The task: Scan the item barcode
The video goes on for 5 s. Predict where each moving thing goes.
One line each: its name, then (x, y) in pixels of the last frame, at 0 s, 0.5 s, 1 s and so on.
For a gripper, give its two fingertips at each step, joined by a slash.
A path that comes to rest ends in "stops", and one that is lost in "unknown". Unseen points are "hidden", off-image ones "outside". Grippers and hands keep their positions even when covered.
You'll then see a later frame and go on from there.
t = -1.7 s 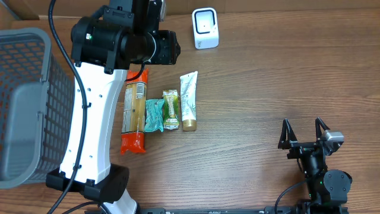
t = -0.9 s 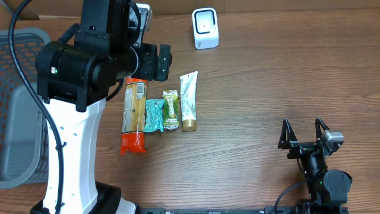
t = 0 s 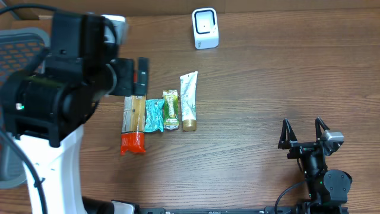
robot's left gripper: (101, 66)/(145, 70) (94, 105)/(132, 101) (76, 146)/(114, 135) stops
robot's right gripper: (286, 120)/(316, 119) (286, 120)/(316, 119) (286, 120)/(316, 119) (286, 120)/(316, 119) (286, 120)/(316, 119) (286, 120)/(316, 118) (270, 107)/(297, 94) (249, 59)/(273, 59) (214, 59)/(237, 57) (192, 82)/(213, 78) (184, 95)/(200, 95)

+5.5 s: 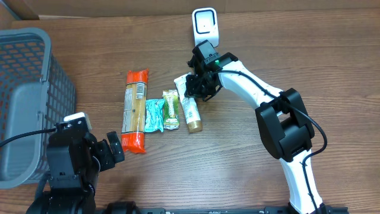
white tube with gold cap: (189, 102) (221, 97) (232, 100) (230, 102) (227, 99) (226, 93) (226, 92) (226, 95) (226, 104) (226, 114) (226, 114)
robot's right gripper: (188, 96)/(189, 96) (225, 88)/(228, 90) (242, 100)/(253, 103) (234, 123)/(246, 123) (210, 110)/(221, 112) (213, 75)/(227, 66) (227, 96)/(230, 85) (224, 88)/(227, 77) (224, 81)/(234, 73) (232, 107)/(245, 103) (233, 71)/(245, 63)

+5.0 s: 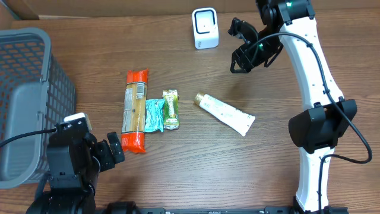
white tube with gold cap: (226, 114) (225, 115) (211, 123) (214, 96) (223, 91) (218, 93) (236, 95) hidden hidden (233, 0) (224, 6)
robot's right gripper: (233, 71)/(245, 63) (229, 119)/(234, 111) (216, 122)/(216, 122) (220, 99)/(220, 99) (222, 91)/(230, 93) (216, 92)/(217, 92) (240, 79)/(241, 79) (229, 34)/(230, 34) (233, 5)/(234, 4) outside outside

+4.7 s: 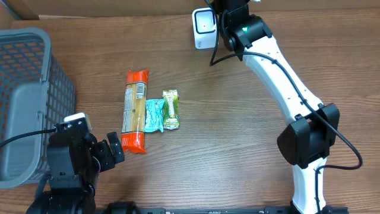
white tube with gold cap: (233, 0) (218, 10) (220, 12) (221, 14) (220, 15) (220, 17) (220, 21) (230, 33) (281, 52) (314, 77) (319, 89)
robot's right gripper: outside (219, 11)/(219, 10) (219, 11)/(219, 10) (224, 16)/(224, 15) (224, 16)/(225, 16) (229, 18)/(229, 17) (220, 21)/(220, 20) (219, 27)/(220, 26) (284, 39)/(285, 39) (320, 84)/(321, 86) (315, 86)/(329, 104)

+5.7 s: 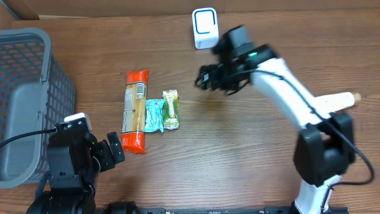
green snack pouch: (170, 109) (177, 109) (183, 108) (184, 109) (186, 107) (192, 105) (199, 106) (197, 111) (197, 111) (197, 111) (202, 109)
robot's right gripper: (194, 87)/(214, 87) (171, 116)/(184, 113) (188, 113)/(200, 111) (186, 116)/(192, 114) (187, 113)/(191, 113) (210, 104)/(212, 103) (183, 131)/(198, 116) (184, 99)/(206, 90) (189, 111)/(208, 108) (194, 113)/(198, 113) (196, 108)/(207, 106)

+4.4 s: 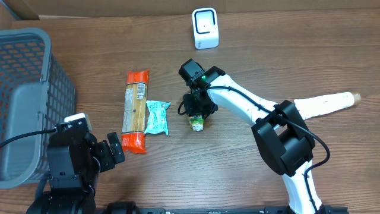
green snack pouch: (196, 112) (201, 109) (202, 109) (202, 109) (203, 109) (202, 109) (203, 109) (208, 111) (212, 107) (215, 103) (217, 101)
robot's right gripper: (191, 114)/(200, 113) (201, 110)/(203, 110) (196, 102)/(204, 100) (206, 112)/(206, 112) (208, 110)/(208, 110) (207, 105)/(207, 105) (206, 106)/(206, 106) (205, 118)/(205, 118) (205, 118)/(205, 118) (232, 113)/(232, 113) (229, 87)/(243, 89)

